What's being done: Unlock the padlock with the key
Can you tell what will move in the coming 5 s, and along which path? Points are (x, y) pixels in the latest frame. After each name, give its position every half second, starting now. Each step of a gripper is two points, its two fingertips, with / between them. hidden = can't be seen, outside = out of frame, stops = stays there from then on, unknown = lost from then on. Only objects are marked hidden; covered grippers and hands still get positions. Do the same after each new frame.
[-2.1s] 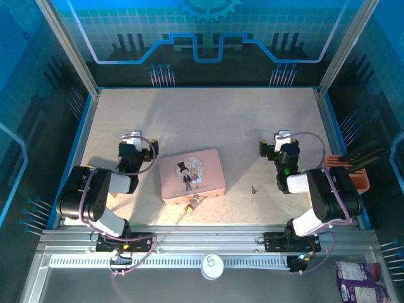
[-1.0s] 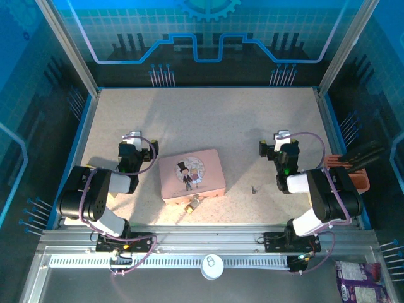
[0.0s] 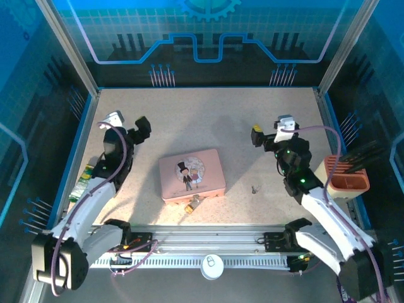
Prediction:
small metal key: (254, 190) (254, 190) hidden hidden hidden hidden (243, 179) (242, 179) hidden hidden hidden
robot's left gripper: (120, 128)/(141, 119) (150, 155)/(171, 150) (165, 170)/(185, 169) (167, 172)/(187, 170) (167, 172)/(187, 170) (167, 172)/(187, 170) (166, 172)/(186, 169) (165, 171)/(185, 168) (162, 172)/(182, 169) stops
robot's right gripper: (257, 125)/(282, 121) (248, 152)/(270, 151) (251, 183)/(265, 183) (252, 189)/(262, 191) (251, 191)/(258, 192) (252, 192)/(256, 193) (251, 191)/(255, 192) (244, 178)/(251, 179) (241, 175)/(248, 176) stops

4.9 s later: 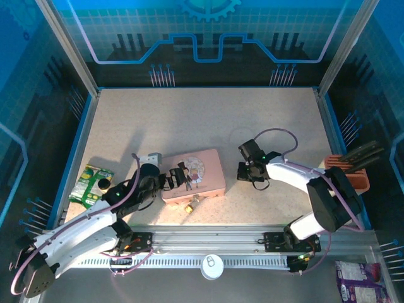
small metal key: hidden (237, 162) (229, 159) (217, 155) (214, 155) (213, 156) (214, 159) (215, 162) (217, 155) (216, 170) (215, 175)
robot's left gripper: (161, 174)/(181, 171) (169, 174)/(189, 173) (196, 166)/(212, 175) (207, 158)/(217, 168) (211, 158)/(217, 164) (213, 158)/(216, 162) (212, 160)/(215, 164) (214, 164)/(214, 165) (213, 158)/(214, 158) (214, 170)/(214, 170) (214, 174)/(214, 174)
robot's right gripper: (244, 176)/(245, 176) (241, 163)/(241, 163) (231, 153)/(231, 153) (219, 154)/(219, 154) (216, 155)/(216, 155) (216, 155)/(217, 155) (219, 157)/(220, 157) (220, 158)/(220, 158) (237, 147)/(247, 149) (226, 165)/(231, 160) (220, 173)/(222, 168)

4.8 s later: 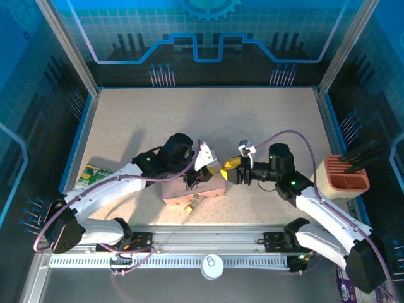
small metal key: (215, 174) (215, 176) (216, 176) (215, 172) (216, 167) (214, 160) stops
robot's left gripper: (214, 174)/(214, 174) (214, 176)/(214, 176) (214, 176)/(214, 176) (213, 175)/(213, 175) (203, 155)/(207, 162) (202, 151)/(207, 157) (205, 151)/(209, 155) (209, 155)/(210, 155) stops
robot's right gripper: (222, 171)/(225, 165) (218, 177)/(219, 172) (218, 176)/(219, 174) (219, 174)/(219, 173) (221, 169)/(221, 168) (219, 159)/(219, 159) (215, 158)/(215, 158) stops

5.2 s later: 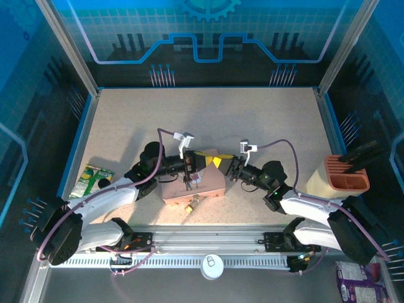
small metal key: (213, 157) (214, 159) (216, 161) (220, 164) (223, 167) (222, 167) (220, 170) (216, 174) stops
brass padlock: (191, 207) (191, 207) hidden hidden hidden (190, 196) (188, 186) hidden hidden hidden hidden
pink tin box: (192, 176) (192, 176) (192, 176) (192, 176) (192, 175) (190, 163) (192, 153) stops
robot's left gripper: (212, 158)/(212, 158) (212, 158)/(212, 158) (189, 155)/(198, 157) (171, 198)/(184, 201) (177, 204)/(191, 206) (182, 184)/(195, 186) (184, 173)/(197, 176) (181, 181)/(193, 183) (185, 184)/(195, 185) (186, 184)/(193, 184) (191, 184)/(195, 184)
robot's right gripper: (215, 158)/(216, 157) (216, 159)/(216, 158) (225, 160)/(225, 159) (230, 166)/(230, 166) (229, 167)/(229, 167) (228, 168)/(228, 168) (225, 170)/(226, 170) (221, 174)/(221, 174) stops

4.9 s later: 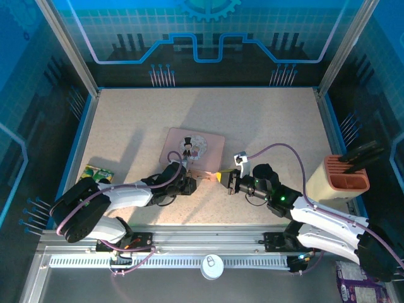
small metal key: (215, 174) (218, 174) (218, 181) (220, 181) (218, 184) stops
brass padlock: hidden hidden (200, 182) (210, 178) stops
pink tin box: (192, 153) (193, 154) (197, 153) (203, 151) stops
robot's left gripper: (190, 184)/(195, 184) (193, 185)/(196, 185) (200, 181)/(201, 180) (210, 177)/(211, 176) stops
robot's right gripper: (219, 173)/(219, 173) (222, 175)/(222, 175) (222, 182)/(223, 182) (224, 183)/(224, 183) (222, 186)/(222, 186) (220, 186)/(221, 186) stops

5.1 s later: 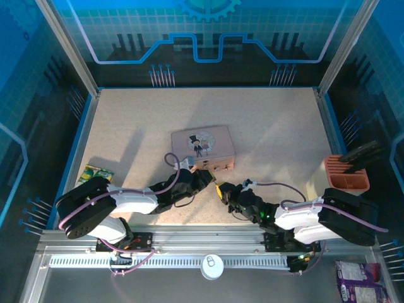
small metal key: (215, 183) (214, 182) (213, 181) (211, 183) (208, 184) (205, 184) stops
brass padlock: (211, 177) (211, 177) (211, 177) (208, 178) (205, 179) (202, 179) stops
robot's left gripper: (211, 175)/(212, 174) (211, 174)/(212, 174) (211, 174)/(212, 174) (208, 176)/(209, 176) (203, 176)/(204, 175) stops
robot's right gripper: (218, 185)/(219, 185) (218, 184)/(218, 185) (215, 183)/(215, 183) (214, 182)/(215, 187) (229, 176)/(238, 180) (205, 191)/(214, 181) (202, 191)/(208, 183) (203, 186)/(209, 180) (204, 186)/(209, 181) stops

